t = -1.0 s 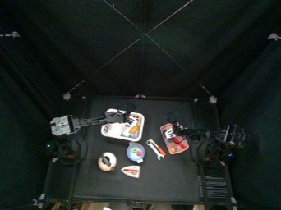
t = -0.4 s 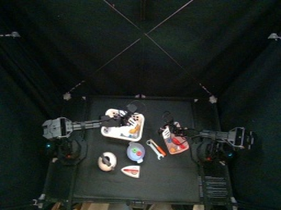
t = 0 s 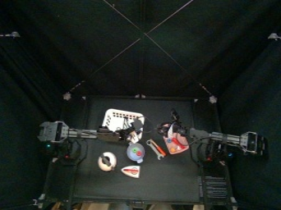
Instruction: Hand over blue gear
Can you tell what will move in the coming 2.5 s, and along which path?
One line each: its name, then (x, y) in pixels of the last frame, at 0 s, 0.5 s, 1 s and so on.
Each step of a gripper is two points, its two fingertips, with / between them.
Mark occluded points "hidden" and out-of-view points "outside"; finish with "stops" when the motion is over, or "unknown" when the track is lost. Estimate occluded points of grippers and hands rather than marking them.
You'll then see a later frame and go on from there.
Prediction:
robot's left gripper: (138, 124)/(142, 132) (142, 130)/(145, 139) (143, 132)/(146, 140) stops
robot's right gripper: (155, 130)/(158, 126) (149, 135)/(152, 130) (144, 137)/(147, 131) (141, 137)/(145, 132) (140, 137)/(144, 132) (141, 137)/(143, 134)

